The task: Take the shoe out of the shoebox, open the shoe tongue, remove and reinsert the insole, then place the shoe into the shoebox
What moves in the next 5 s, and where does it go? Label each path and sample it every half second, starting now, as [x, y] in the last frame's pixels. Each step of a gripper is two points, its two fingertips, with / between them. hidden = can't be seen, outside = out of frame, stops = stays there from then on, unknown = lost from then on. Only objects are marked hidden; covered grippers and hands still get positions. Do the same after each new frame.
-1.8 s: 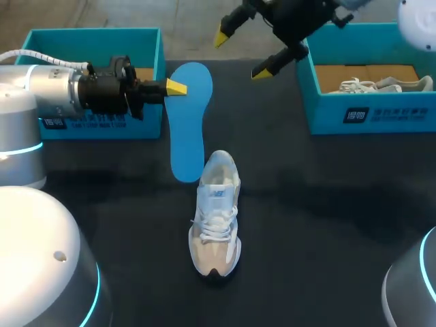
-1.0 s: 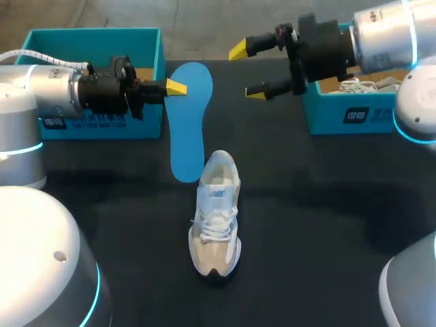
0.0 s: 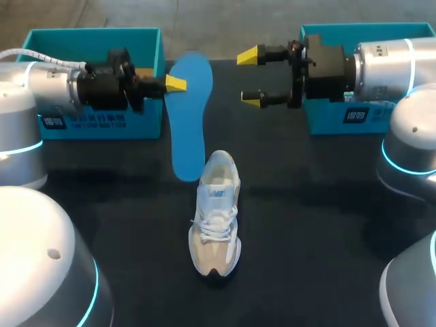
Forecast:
black and blue insole: [189, 114] [186, 101] [182, 87] [179, 75] [175, 72] [176, 72] [180, 75] [185, 78] [186, 75] [187, 74] [188, 79]
robot's left gripper: [186, 88]/[185, 86] [177, 71]/[176, 70] [175, 68]/[174, 69] [174, 68]/[173, 69] [166, 63]/[165, 66] [175, 70]/[175, 73] [178, 75]/[178, 78] [180, 82]/[180, 84] [180, 81]/[180, 83] [182, 78]/[182, 80] [184, 86]/[184, 88]

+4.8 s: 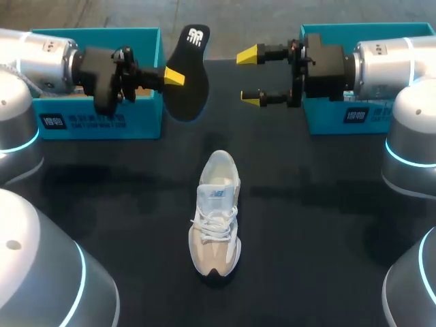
black and blue insole: [187, 76] [189, 83] [190, 90] [192, 94] [193, 94] [194, 94] [194, 93] [194, 93] [195, 93] [200, 92] [206, 91]
robot's left gripper: [183, 82]/[183, 84] [185, 93]/[185, 94] [186, 101]/[186, 102] [188, 103]/[188, 104] [190, 102]/[190, 104] [190, 101]/[190, 103] [190, 101]/[191, 103] [190, 101]/[190, 102] [190, 96]/[191, 104] [174, 85]/[174, 113] [166, 86]/[158, 120]
robot's right gripper: [237, 61]/[241, 94] [229, 71]/[236, 102] [213, 89]/[220, 116] [201, 97]/[207, 116] [197, 102]/[200, 113] [198, 104]/[200, 111] [199, 103]/[201, 109] [200, 105]/[201, 107] [201, 105]/[201, 106] [208, 104]/[208, 104] [214, 105]/[215, 106]

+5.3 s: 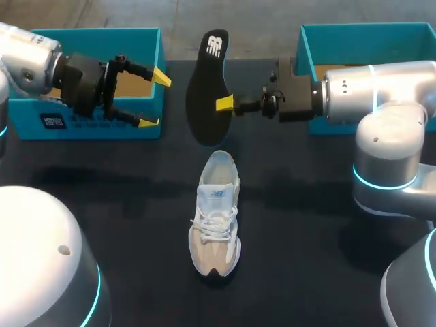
black and blue insole: [209, 91] [209, 91] [209, 94] [211, 95] [213, 96] [215, 97] [217, 103] [219, 108] [220, 111] stops
robot's left gripper: [169, 85]/[158, 120] [169, 85]/[158, 119] [165, 97]/[153, 132] [168, 102]/[150, 135] [178, 102]/[157, 133] [179, 107]/[157, 138] [190, 121]/[167, 151] [192, 129]/[170, 159] [190, 133]/[170, 163] [194, 143]/[174, 171] [192, 145]/[173, 172]
robot's right gripper: [216, 107]/[217, 107] [217, 106]/[217, 107] [216, 112]/[217, 112] [220, 115]/[221, 115] [224, 124]/[224, 124] [224, 122]/[225, 122] [227, 129]/[227, 129] [227, 134]/[228, 134] [228, 136]/[228, 135] stops

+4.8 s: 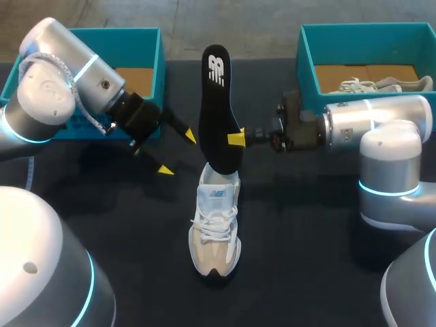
black and blue insole: [220, 113] [221, 111] [222, 111] [224, 117] [227, 124] [227, 130] [227, 133] [226, 128] [224, 124] [222, 123] [219, 123]
robot's right gripper: [228, 139]/[228, 139] [228, 139]/[228, 138] [231, 136]/[231, 136] [231, 143]/[231, 142] [234, 149]/[234, 149] [234, 155]/[234, 154] [234, 158]/[234, 158] [232, 156]/[232, 156] [231, 150]/[231, 149] [228, 149]/[228, 149] [226, 148]/[226, 148]

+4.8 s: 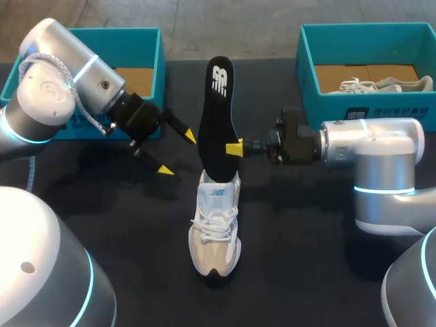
black and blue insole: [219, 123] [217, 124] [215, 126] [215, 129] [216, 132] [217, 134] [218, 137] [219, 140] [220, 142] stops
robot's right gripper: [226, 148]/[226, 148] [224, 148]/[225, 148] [221, 149]/[221, 149] [222, 153]/[222, 152] [222, 156]/[222, 155] [224, 157]/[224, 157] [225, 159]/[226, 159] [225, 162]/[225, 162] [226, 165]/[227, 165] stops

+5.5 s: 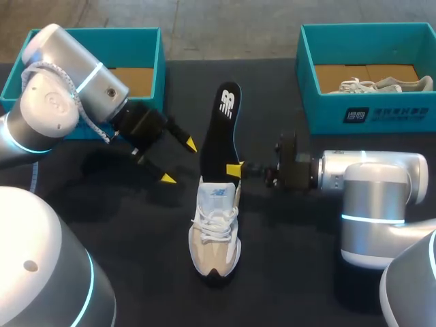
black and blue insole: [222, 146] [222, 148] [222, 151] [223, 155] [222, 157] [221, 157] [220, 156] stops
robot's right gripper: [227, 169]/[227, 169] [227, 171]/[227, 170] [227, 175]/[227, 175] [226, 179]/[226, 178] [227, 181]/[228, 181] [227, 182]/[227, 182] [226, 180]/[226, 180] [225, 179]/[225, 179] [223, 177]/[224, 174] [220, 173]/[222, 170] [217, 168]/[219, 165]

